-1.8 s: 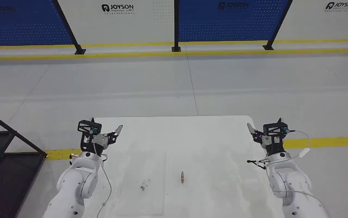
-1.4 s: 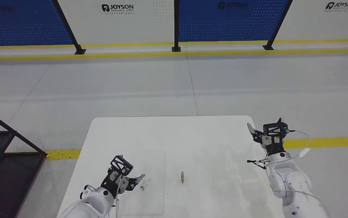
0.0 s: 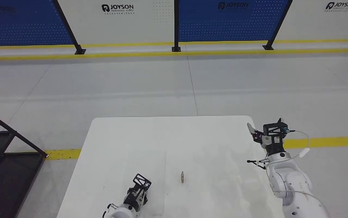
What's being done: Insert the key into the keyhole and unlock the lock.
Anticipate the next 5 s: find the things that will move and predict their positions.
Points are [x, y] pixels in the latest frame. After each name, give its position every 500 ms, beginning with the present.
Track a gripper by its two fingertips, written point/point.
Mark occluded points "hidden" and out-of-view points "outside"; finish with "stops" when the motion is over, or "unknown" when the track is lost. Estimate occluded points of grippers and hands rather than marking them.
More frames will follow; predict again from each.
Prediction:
small metal key: hidden hidden hidden hidden [144, 168] [144, 165] [144, 162] [144, 162] [144, 162] [144, 162] [147, 161]
brass padlock: [183, 177] [183, 177] [183, 177] [183, 177] [183, 177] [183, 177] [183, 177] [183, 177] [183, 177] hidden [183, 163]
robot's left gripper: [140, 184]/[148, 189] [142, 186]/[146, 189] [142, 186]/[143, 186] [139, 185]/[139, 185] [142, 170]/[143, 171] [144, 161]/[145, 162] [144, 161]/[145, 162] [144, 161]/[145, 162] [144, 161]/[145, 162] [144, 161]/[145, 162] [146, 157]/[146, 158]
robot's right gripper: [246, 124]/[281, 120] [246, 124]/[281, 120] [246, 124]/[281, 120] [246, 124]/[281, 120] [246, 124]/[281, 120] [214, 158]/[244, 143] [182, 191]/[206, 168] [173, 189]/[197, 169] [175, 182]/[189, 171] [181, 175]/[181, 175] [181, 155]/[182, 154]

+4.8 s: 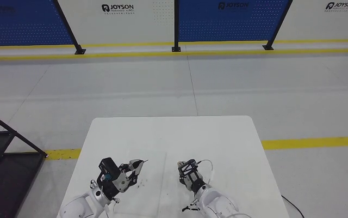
small metal key: [144, 162] [153, 158] [159, 155] [162, 152] [164, 154] [166, 154] [166, 155] [165, 155] [166, 155] [163, 156] [162, 158]
brass padlock: [183, 166] [184, 156] [183, 150] [181, 150] [180, 152] [179, 153] [179, 153] [179, 153] [179, 153] [178, 153] [176, 155]
robot's left gripper: [144, 161]/[145, 162] [155, 156]/[155, 157] [157, 156]/[157, 156] [159, 152]/[159, 152] [160, 154]/[160, 154] [162, 153]/[162, 154] [163, 156]/[163, 156] [163, 154]/[163, 154] [163, 155]/[163, 155] [159, 156]/[159, 156] [160, 157]/[160, 158]
robot's right gripper: [179, 164]/[180, 164] [178, 151]/[178, 151] [180, 149]/[180, 148] [177, 148]/[177, 148] [176, 150]/[176, 150] [176, 151]/[176, 150] [176, 151]/[176, 150] [176, 151]/[176, 150] [176, 151]/[176, 150] [174, 151]/[174, 151] [173, 153]/[173, 152]

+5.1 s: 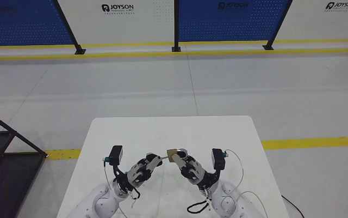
robot's left gripper: [160, 157]/[160, 158] [160, 158]/[160, 158] [162, 158]/[162, 159] [161, 151]/[161, 168] [163, 156]/[163, 163] [163, 159]/[163, 159] [163, 159]/[163, 159] [163, 156]/[163, 161] [164, 158]/[164, 159] stops

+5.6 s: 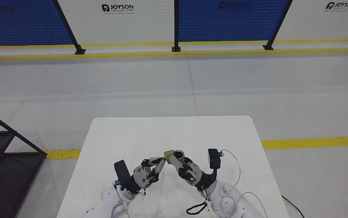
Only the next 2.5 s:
small metal key: [166, 158] [166, 158] [169, 156] [165, 165] [160, 176] [156, 186]
brass padlock: [173, 156] [174, 155] [177, 153] [172, 160] [164, 170] [158, 178]
robot's left gripper: [165, 158]/[165, 159] [165, 159]/[165, 159] [158, 150]/[170, 170] [110, 147]/[133, 170] [104, 148]/[128, 169] [104, 148]/[128, 169]
robot's right gripper: [169, 156]/[169, 155] [169, 156]/[169, 155] [174, 150]/[174, 150] [151, 177]/[151, 177] [144, 189]/[152, 181] [145, 193]/[164, 170]

